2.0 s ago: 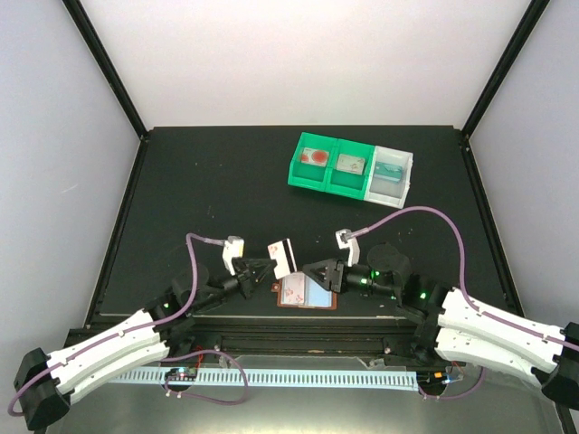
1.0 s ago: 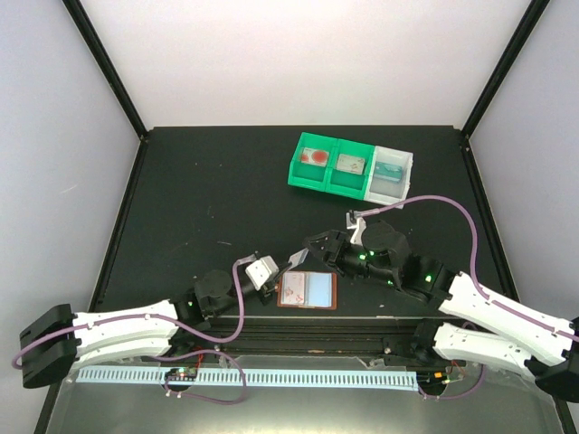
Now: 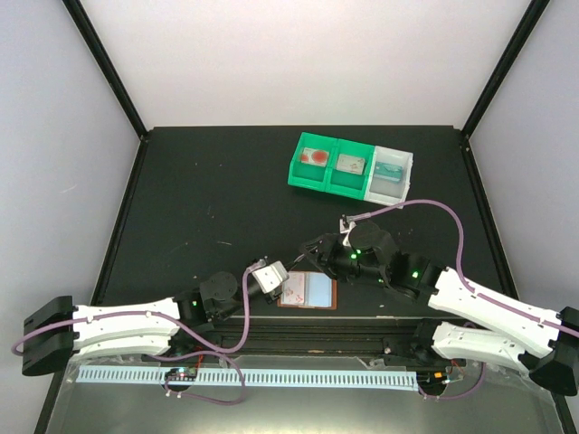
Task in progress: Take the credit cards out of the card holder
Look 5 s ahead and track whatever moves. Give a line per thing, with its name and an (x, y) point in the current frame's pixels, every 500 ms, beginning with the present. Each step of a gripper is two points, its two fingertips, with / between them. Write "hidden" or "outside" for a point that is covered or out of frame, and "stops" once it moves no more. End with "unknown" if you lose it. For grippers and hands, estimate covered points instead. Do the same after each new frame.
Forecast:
white floral card with magnetic stripe: (298, 260) (304, 258) (318, 251) (328, 227) (351, 188) (359, 174) (351, 160) stops
robot's left gripper: (295, 260)/(296, 260) (287, 250)/(298, 266) (267, 241)/(292, 266) (261, 243)/(283, 256) (249, 249)/(276, 259) (244, 248)/(271, 263) (241, 245)/(268, 261) (240, 245)/(268, 261) (241, 245)/(269, 261) (247, 255)/(275, 266) (264, 271)/(284, 275)
robot's right gripper: (301, 247)/(308, 255) (309, 255)/(309, 255) (328, 257)/(328, 257) (337, 227)/(337, 227) (363, 187)/(363, 187) (363, 172)/(363, 172) (356, 159)/(356, 159) (354, 159)/(356, 160) (359, 154)/(364, 156) (362, 153)/(369, 156) (359, 182)/(365, 185)

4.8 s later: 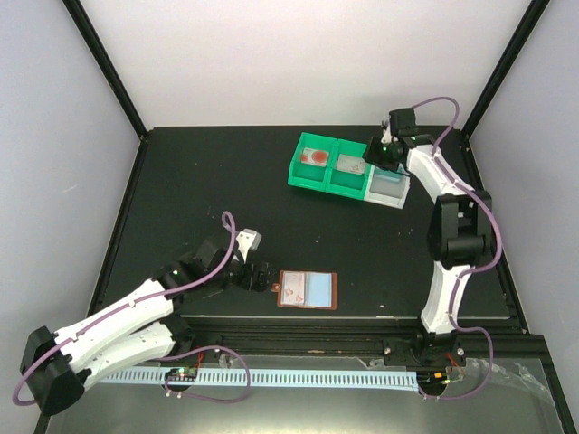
robot's left gripper: (253, 263)/(279, 271) (269, 271)/(288, 275) (279, 276)/(293, 278) (281, 285)/(290, 286) (278, 290)/(283, 290) (277, 292)/(283, 292) (284, 283)/(290, 283) stops
robot's right gripper: (364, 156)/(371, 159) (354, 201)/(360, 204) (335, 247)/(341, 248) (314, 279)/(321, 280) (302, 296)/(308, 296) (300, 289)/(306, 289) (306, 281)/(312, 281) (304, 286)/(310, 286) (306, 286)/(306, 286) (307, 284)/(307, 284) (310, 285)/(312, 285)

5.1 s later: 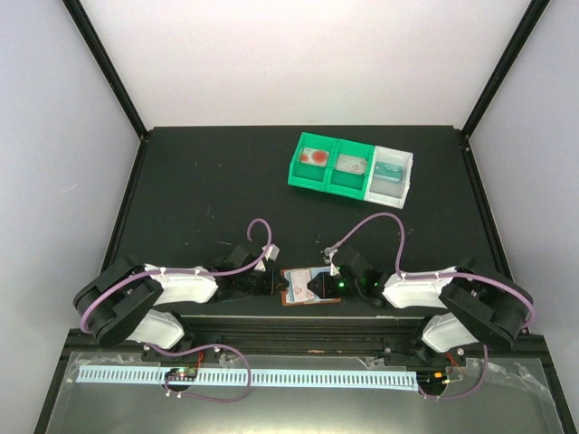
white floral card: (302, 286) (304, 284) (313, 278) (323, 267) (312, 282) (303, 297) (301, 291) (293, 262) (290, 244) (288, 236) (285, 235)
robot's left gripper: (286, 283)/(287, 283) (285, 283)/(287, 283) (285, 283)/(286, 283) (282, 274)/(293, 274) (275, 260)/(285, 272) (283, 284)/(286, 292) (285, 290)/(285, 291) (279, 265)/(279, 265) (271, 246)/(271, 246) stops
robot's right gripper: (308, 286)/(311, 286) (312, 281)/(312, 281) (323, 274)/(323, 274) (329, 262)/(329, 262) (318, 282)/(318, 282) (311, 293)/(311, 293) (311, 292)/(311, 288) (317, 269)/(320, 264) (312, 251)/(314, 251) (304, 247)/(304, 248) (304, 247)/(304, 247)

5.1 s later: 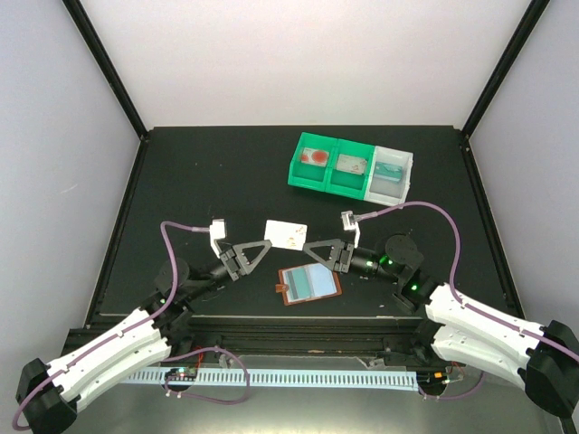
white floral card: (285, 235) (284, 237) (286, 237) (293, 227) (325, 188) (351, 167) stops
robot's left gripper: (270, 242)/(270, 242) (269, 244)/(269, 244) (270, 245)/(270, 245) (265, 251)/(272, 252) (260, 258)/(276, 262) (260, 263)/(279, 268) (260, 263)/(279, 270) (258, 266)/(278, 272) (260, 267)/(281, 273) (264, 271)/(283, 276) (267, 271)/(284, 274)
robot's right gripper: (304, 247)/(304, 247) (301, 247)/(302, 247) (302, 247)/(302, 247) (306, 242)/(306, 242) (335, 200)/(335, 200) (358, 178)/(358, 178) (358, 164)/(358, 164) (355, 163)/(355, 163) (353, 156)/(359, 160) (359, 142)/(368, 149) (355, 172)/(364, 178)

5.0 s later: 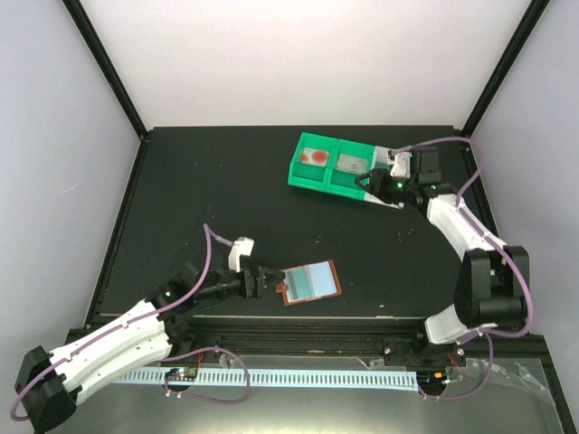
brown card holder: (309, 283) (309, 283) (309, 283) (306, 284) (300, 285) stops
robot's left gripper: (267, 272)/(284, 275) (257, 267)/(278, 271) (249, 262)/(272, 265) (251, 264)/(272, 265) (259, 274)/(278, 275) (268, 279)/(287, 277) (274, 277)/(293, 272) (270, 272)/(290, 267) (272, 273)/(293, 269) stops
robot's right gripper: (356, 181)/(365, 186) (352, 230)/(361, 234) (321, 265)/(330, 266) (302, 278)/(310, 276) (294, 285)/(294, 284) stops

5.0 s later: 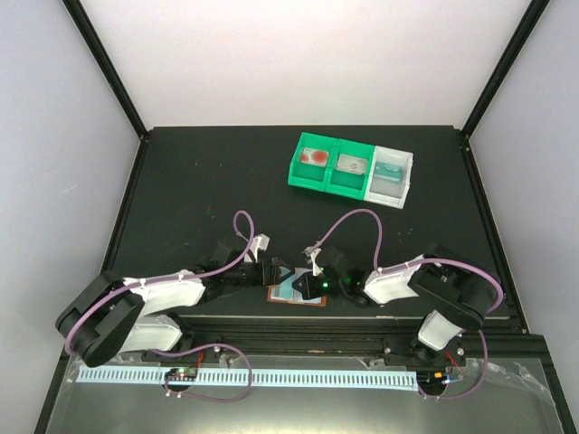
robot's left gripper: (273, 273)/(294, 270) (273, 273)/(293, 271) (273, 274)/(294, 272) (274, 273)/(295, 271) (274, 273)/(294, 272) (276, 275)/(296, 272) (273, 272)/(293, 271) (275, 274)/(295, 273) (274, 274)/(295, 271) (277, 274)/(296, 271) (286, 271)/(298, 270)

